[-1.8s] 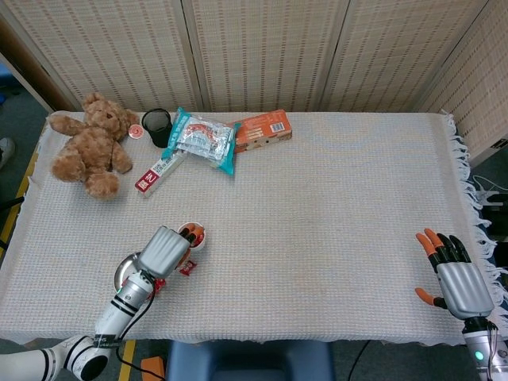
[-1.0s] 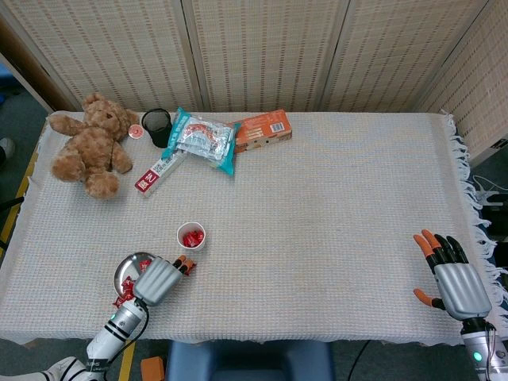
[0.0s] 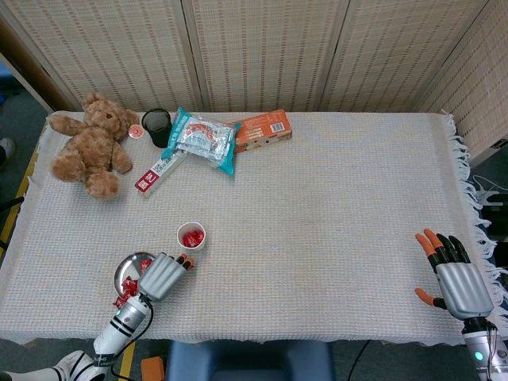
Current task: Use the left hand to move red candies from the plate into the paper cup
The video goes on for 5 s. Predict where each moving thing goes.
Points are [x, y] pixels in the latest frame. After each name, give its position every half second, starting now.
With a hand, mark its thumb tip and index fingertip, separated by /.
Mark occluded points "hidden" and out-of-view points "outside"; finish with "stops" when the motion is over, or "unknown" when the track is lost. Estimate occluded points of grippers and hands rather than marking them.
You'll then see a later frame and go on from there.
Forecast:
red wrapped candy: [188, 265] [189, 244] [194, 234] [193, 238] stops
left robot hand: [187, 269]/[193, 262] [187, 249]/[193, 239] [190, 240]/[198, 224] [180, 249]/[195, 224] [127, 304]/[136, 271] [119, 311]/[121, 275] [121, 310]/[124, 275] [123, 313]/[128, 278] [124, 314]/[128, 282] [121, 311]/[125, 296] [122, 301]/[124, 287]
right robot hand: [415, 289]/[416, 234] [414, 289]/[414, 235] [416, 289]/[416, 234] [415, 289]/[415, 235] [410, 292]/[408, 237] stops

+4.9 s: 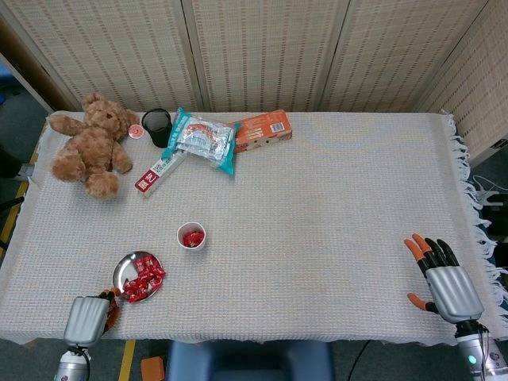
red wrapped candy: [113, 306] [129, 274] [165, 246] [187, 231] hidden hidden hidden hidden [185, 237] stops
left robot hand: [118, 307]/[120, 293] [135, 277]/[139, 261] [171, 250]/[175, 234] [191, 237]/[195, 220] [198, 237]/[209, 207] [193, 237]/[206, 201] [190, 241]/[205, 203] [181, 255]/[196, 217] [149, 297]/[162, 256] [138, 301]/[149, 261] [129, 295]/[140, 256]
right robot hand: [408, 294]/[405, 240] [410, 292]/[407, 237] [413, 289]/[411, 236] [413, 288]/[413, 234] [414, 288]/[414, 234] [415, 289]/[416, 234] [415, 289]/[416, 234] [414, 290]/[414, 235] [410, 292]/[408, 237] [407, 295]/[404, 240] [406, 295]/[403, 241]

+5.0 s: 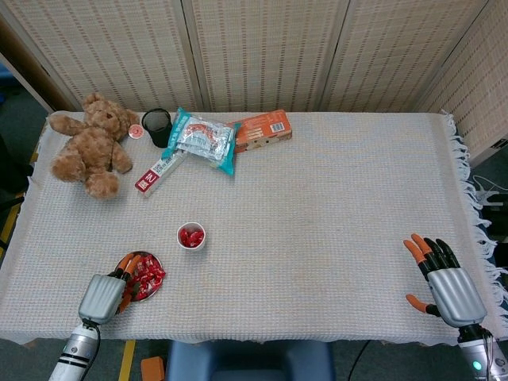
red wrapped candy: [159, 274] [159, 274] [159, 274] [159, 274] [157, 276] [155, 276] [150, 276] [147, 276] [145, 274] [159, 255] [187, 237]
left robot hand: [129, 295]/[140, 256] [137, 294]/[149, 255] [143, 292]/[158, 255] [151, 289]/[165, 260] [150, 286]/[159, 267] [149, 285]/[156, 271] [146, 284]/[152, 272] [145, 281]/[149, 269] [142, 274]/[145, 260] [155, 255]/[159, 236] [180, 242]/[187, 220]

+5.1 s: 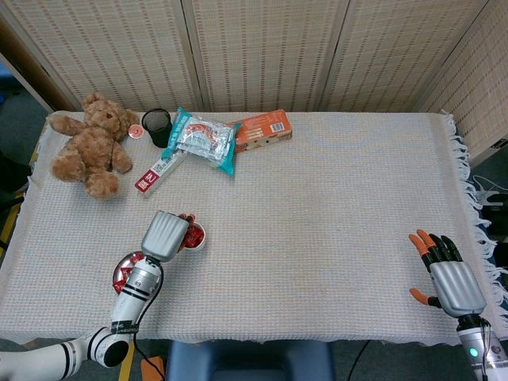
red wrapped candy: [193, 238] [193, 238] [195, 238] [194, 238] [193, 238] [193, 238] [193, 238] [193, 238] [193, 244] [172, 237] [164, 239]
red wrapped candy: [185, 237] hidden hidden hidden [185, 237] [185, 237] hidden hidden hidden [165, 236] [156, 237]
white paper cup: [191, 237] [190, 237] [193, 237] [192, 237] [191, 237] [191, 237] [191, 237] [191, 238] [190, 242] [171, 237] [162, 238]
left robot hand: [185, 240]/[193, 217] [187, 237]/[194, 217] [189, 238]/[198, 215] [188, 240]/[199, 214] [148, 240]/[157, 205] [169, 262]/[186, 227] [187, 260]/[207, 226] [185, 252]/[204, 220] [185, 254]/[198, 230] [165, 247]/[175, 222] [157, 249]/[167, 225]

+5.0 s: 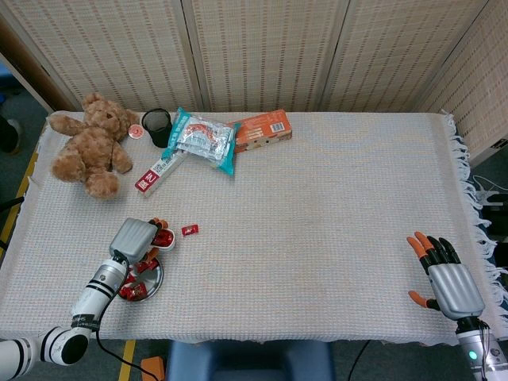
left robot hand: [157, 249]/[167, 225] [158, 251]/[174, 215] [189, 255]/[205, 219] [191, 246]/[203, 218] [192, 240]/[202, 218] [195, 238]/[204, 221] [192, 237]/[201, 220] [193, 236]/[202, 220] [199, 234]/[208, 220] [202, 234]/[209, 222] [204, 233]/[211, 223]

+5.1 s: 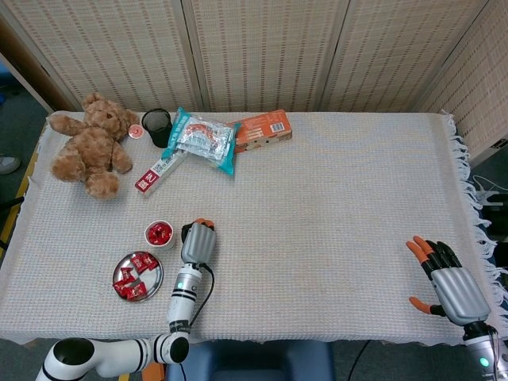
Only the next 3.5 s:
left robot hand: [205, 233]/[212, 223] [204, 231]/[211, 222] [203, 229]/[210, 222] [200, 229]/[206, 223] [201, 231]/[207, 225] [192, 224]/[199, 216] [180, 220]/[186, 211] [176, 225]/[184, 208]

